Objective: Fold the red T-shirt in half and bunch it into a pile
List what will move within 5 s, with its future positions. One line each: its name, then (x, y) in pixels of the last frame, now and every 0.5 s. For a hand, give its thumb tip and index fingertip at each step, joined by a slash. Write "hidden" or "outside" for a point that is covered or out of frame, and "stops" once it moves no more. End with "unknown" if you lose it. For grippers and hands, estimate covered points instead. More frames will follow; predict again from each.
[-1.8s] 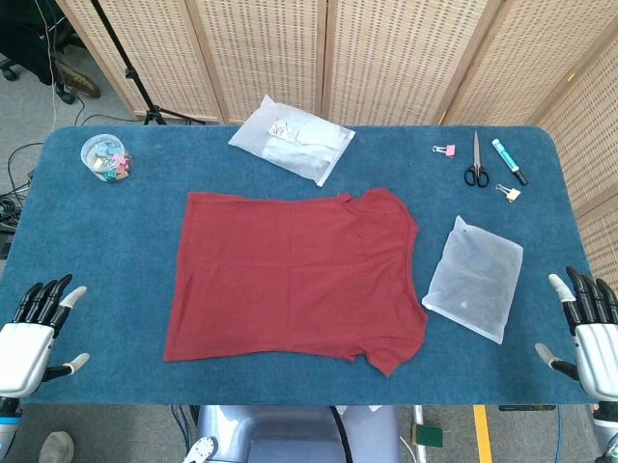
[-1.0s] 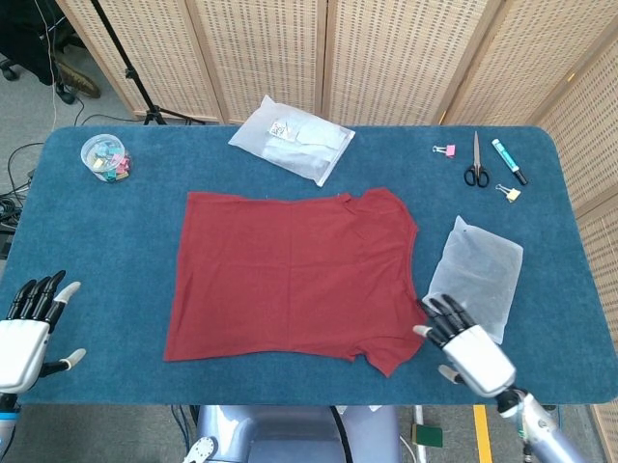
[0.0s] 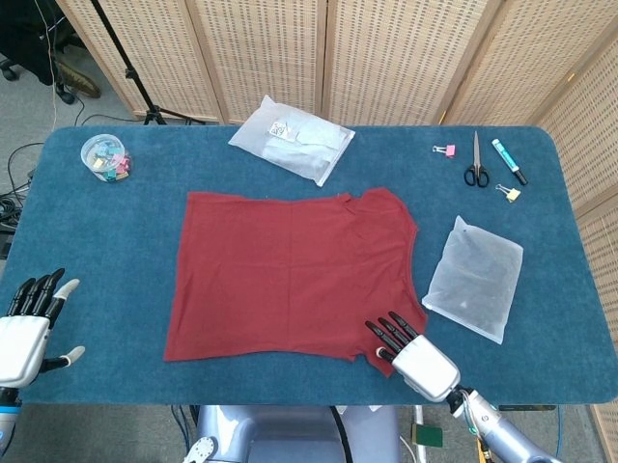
left robot hand: (82, 348)/(77, 281) (81, 348)/(75, 281) (82, 348)/(76, 281) (82, 348)/(76, 281) (84, 350)/(81, 283) (108, 359)/(114, 298) (145, 364)/(156, 319) (165, 365)/(175, 328) (173, 363)/(181, 326) (176, 356)/(184, 320) (177, 349)/(186, 325)
right robot hand: (402, 376)/(379, 354) (389, 378)/(367, 357) (382, 371)/(364, 350) (381, 369)/(367, 351) (381, 368)/(368, 352) (380, 364)/(371, 355) (381, 359)/(374, 355) (382, 357)/(377, 353) (383, 356)/(378, 352) (385, 352)/(379, 349) (386, 350)/(381, 347)

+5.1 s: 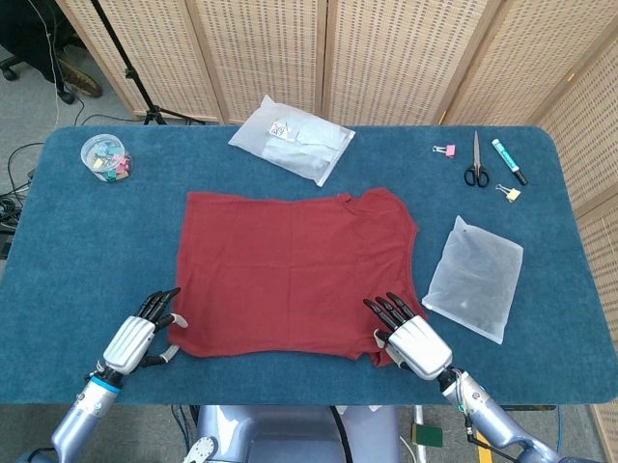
red T-shirt: (297, 278) (297, 277) (297, 276) (297, 281) (293, 297) (292, 320) (292, 338) (294, 350) (295, 346) (296, 328) (297, 314)
left robot hand: (178, 347)/(186, 326) (174, 349)/(183, 333) (173, 348)/(180, 337) (168, 357)/(177, 344) (157, 378)/(168, 364) (149, 402)/(162, 388) (146, 420)/(159, 406) (146, 433)/(160, 420) (147, 423)/(160, 410) (155, 370)/(166, 357) (167, 317)/(175, 305)
right robot hand: (386, 349)/(381, 346) (387, 348)/(383, 345) (388, 349)/(383, 346) (389, 360)/(383, 357) (391, 392)/(384, 390) (394, 425)/(387, 423) (398, 448)/(391, 446) (406, 460)/(398, 458) (408, 444)/(401, 444) (405, 377)/(397, 377) (395, 313)/(387, 311)

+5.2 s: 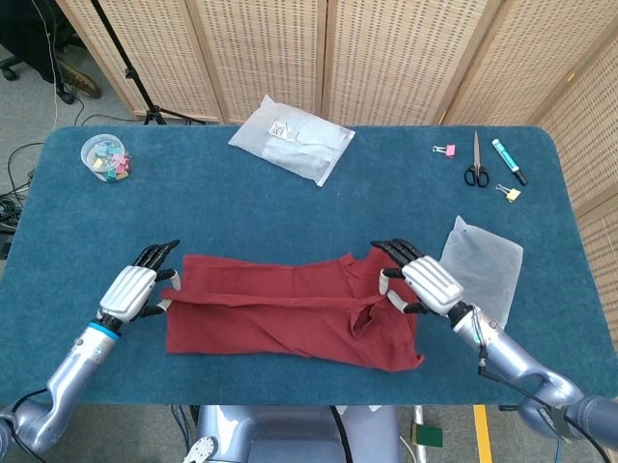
red T-shirt: (297, 310) (301, 303) (305, 294) (306, 293) (302, 291) (302, 291) (302, 291) (302, 292) (303, 293) (303, 293) (289, 287)
left robot hand: (171, 300)/(179, 289) (181, 282)/(187, 272) (186, 274)/(192, 265) (190, 269)/(196, 259) (192, 265)/(201, 224) (175, 266)/(179, 228) (183, 269)/(189, 236) (191, 270)/(198, 246) (192, 271)/(197, 255) (191, 269)/(194, 259) (174, 258)/(177, 249)
right robot hand: (389, 294)/(382, 292) (393, 259)/(387, 258) (400, 245)/(394, 243) (403, 244)/(397, 242) (409, 265)/(399, 205) (442, 299)/(429, 233) (455, 326)/(444, 256) (457, 334)/(447, 263) stops

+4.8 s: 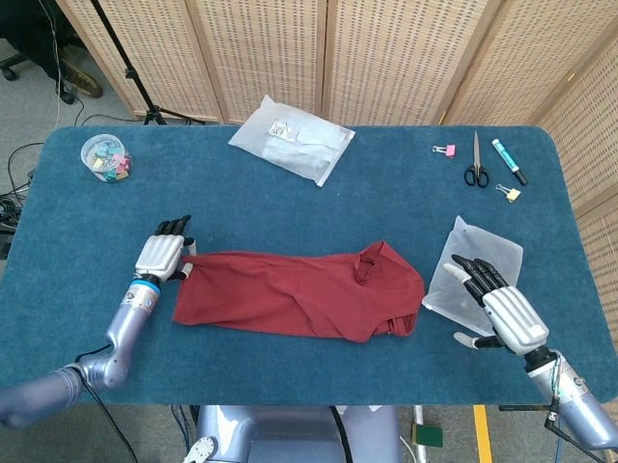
red T-shirt: (303, 292) (268, 280) (201, 264) (163, 258) (166, 258) (191, 260) (204, 260) (214, 260) (218, 260) stops
left robot hand: (190, 264)/(193, 256) (151, 249)/(153, 240) (80, 234)/(82, 225) (43, 229)/(43, 218) (70, 225)/(71, 214) (127, 234)/(133, 224) (178, 232)/(184, 222) (218, 231)/(224, 221) (244, 235)/(250, 226) (247, 243)/(259, 196) (204, 244)/(216, 200)

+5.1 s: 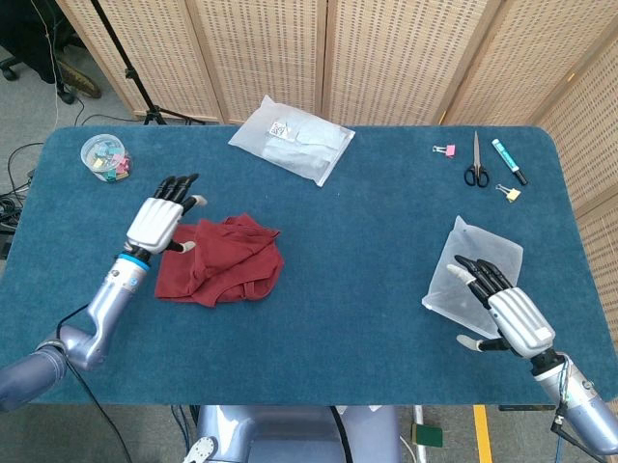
left robot hand: (193, 244)/(206, 203) (184, 250)/(193, 219) (191, 252)/(198, 228) (194, 250)/(204, 233) (197, 245)/(206, 236) (199, 241)/(208, 234) (214, 256)/(223, 250) (235, 277)/(243, 275) (243, 296)/(253, 295) (259, 297)/(282, 288) (246, 274)/(275, 245)

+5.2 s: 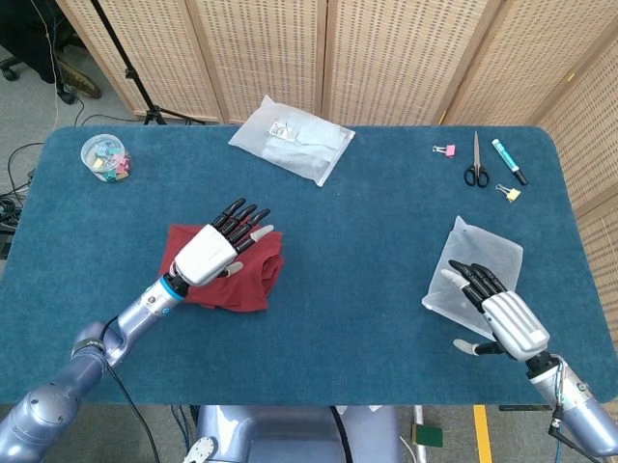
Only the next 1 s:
left robot hand: (241, 264)/(272, 228) (248, 271)/(281, 231) (269, 276)/(306, 238)

